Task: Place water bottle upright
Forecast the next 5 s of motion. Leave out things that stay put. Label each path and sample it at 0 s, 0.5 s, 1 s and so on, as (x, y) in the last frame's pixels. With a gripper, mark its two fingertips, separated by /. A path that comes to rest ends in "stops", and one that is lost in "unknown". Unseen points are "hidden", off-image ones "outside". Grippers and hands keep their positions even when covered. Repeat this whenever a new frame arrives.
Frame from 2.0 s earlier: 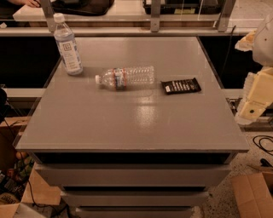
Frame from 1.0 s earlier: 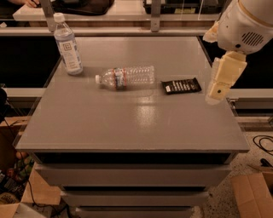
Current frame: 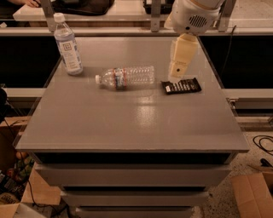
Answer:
clear water bottle with red-edged label: (126, 77) (126, 77) (126, 77) (126, 77) (126, 77) (126, 77) (126, 77) (126, 77) (126, 77) (122, 73) (118, 63)
robot gripper with cream fingers: (174, 81)/(173, 55) (160, 81)/(159, 56) (146, 80)/(142, 57) (135, 84)/(131, 60) (126, 88)/(122, 64) (124, 90)/(120, 66) (122, 93)/(119, 68) (121, 89)/(119, 72) (120, 86)/(119, 75) (116, 82)/(115, 71) (110, 71)/(110, 59)

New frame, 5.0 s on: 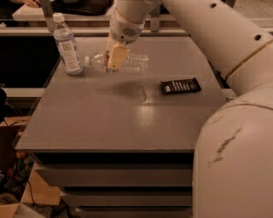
clear water bottle with red-edged label: (118, 63) (107, 58) (96, 53) (87, 51) (82, 55) (77, 59) (76, 66) (75, 68) (75, 69) (76, 67) (79, 66)
robot gripper with cream fingers: (110, 71)/(110, 59) (99, 64)/(100, 52) (88, 57)/(90, 44) (80, 54)/(82, 41) (75, 57)/(78, 44) (71, 61)/(75, 47) (69, 68)/(73, 54) (69, 70)/(73, 55) (68, 71)/(73, 56) (69, 73)/(75, 52) (74, 85)/(82, 41)

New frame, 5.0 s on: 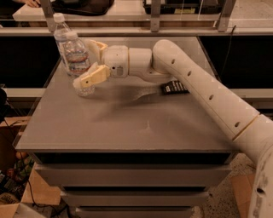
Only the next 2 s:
robot gripper with cream fingers: (74, 85)/(82, 41) (78, 83)/(84, 38) (84, 80)/(89, 36) (93, 80)/(95, 36) (103, 80)/(101, 35)

